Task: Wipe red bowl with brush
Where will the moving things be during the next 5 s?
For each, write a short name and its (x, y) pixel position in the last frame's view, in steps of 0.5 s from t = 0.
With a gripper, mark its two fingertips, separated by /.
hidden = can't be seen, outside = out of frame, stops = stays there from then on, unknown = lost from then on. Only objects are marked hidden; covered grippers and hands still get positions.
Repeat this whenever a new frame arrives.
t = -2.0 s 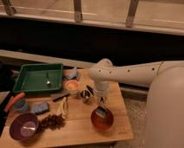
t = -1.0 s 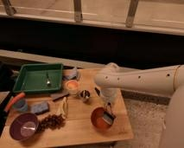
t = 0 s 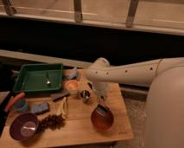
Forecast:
black and white scrub brush: (100, 104) (108, 106) (104, 110) (99, 106) (105, 103) (106, 107) (96, 111) (96, 107) (104, 110) (101, 111) (100, 107)
robot's right gripper: (103, 100)/(104, 99) (113, 100)/(114, 100) (110, 106)/(111, 106) (102, 102)/(103, 102) (109, 98)/(110, 98) (112, 102)/(113, 102) (101, 105)/(102, 105) (101, 101)/(102, 101) (112, 103)/(113, 103) (105, 106)/(106, 106) (103, 101)/(104, 101)

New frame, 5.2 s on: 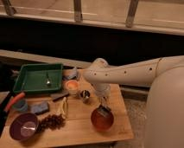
black and white scrub brush: (101, 105) (108, 110) (101, 112) (100, 107) (106, 108) (104, 111) (101, 108) (104, 108) (103, 113) (99, 107) (105, 106)
robot's right gripper: (106, 100)/(107, 100) (113, 104)/(114, 104) (104, 106)/(106, 106) (104, 100)/(105, 100) (113, 102)/(114, 102) (108, 106)/(109, 106) (103, 101)/(104, 101) (113, 104)/(114, 103) (108, 108)/(109, 108) (103, 102)/(105, 102) (109, 101)/(111, 101)

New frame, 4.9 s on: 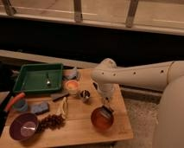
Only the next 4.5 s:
black and white scrub brush: (104, 106) (109, 108) (101, 110) (105, 108) (108, 106) (104, 110) (100, 105) (107, 104) (106, 105) (99, 103)
robot's right gripper: (108, 101)/(109, 101) (114, 103)/(115, 103) (105, 104)/(106, 104) (106, 99)/(107, 99) (114, 101)/(115, 101) (109, 103)/(110, 103) (104, 99)/(105, 99) (111, 98)/(113, 98) (114, 104)/(115, 104) (102, 100)/(104, 100)

